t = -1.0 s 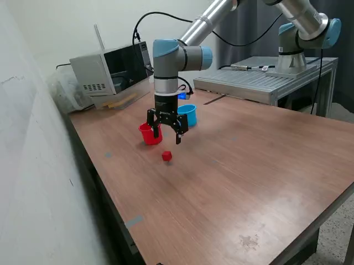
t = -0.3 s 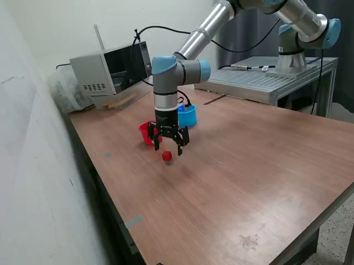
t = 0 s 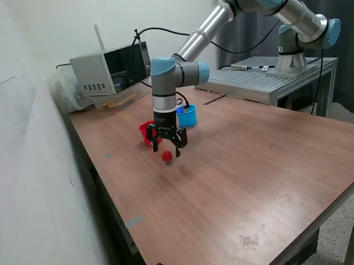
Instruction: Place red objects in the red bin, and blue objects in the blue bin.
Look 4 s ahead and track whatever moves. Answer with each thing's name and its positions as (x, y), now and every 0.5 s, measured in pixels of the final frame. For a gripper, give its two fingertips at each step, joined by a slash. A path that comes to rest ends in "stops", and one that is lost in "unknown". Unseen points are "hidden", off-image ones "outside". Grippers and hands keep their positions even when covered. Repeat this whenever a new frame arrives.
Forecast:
red cube: (167, 156) (166, 155) (157, 132) (145, 114) (144, 112) hidden hidden hidden hidden
gripper: (157, 151)/(178, 156) (166, 157)/(166, 157) (158, 140)/(158, 140) (142, 112)/(142, 112) (143, 113)/(143, 113) (147, 116)/(147, 116) (144, 105)/(159, 110) (188, 39)/(201, 39) (222, 8)/(236, 6)

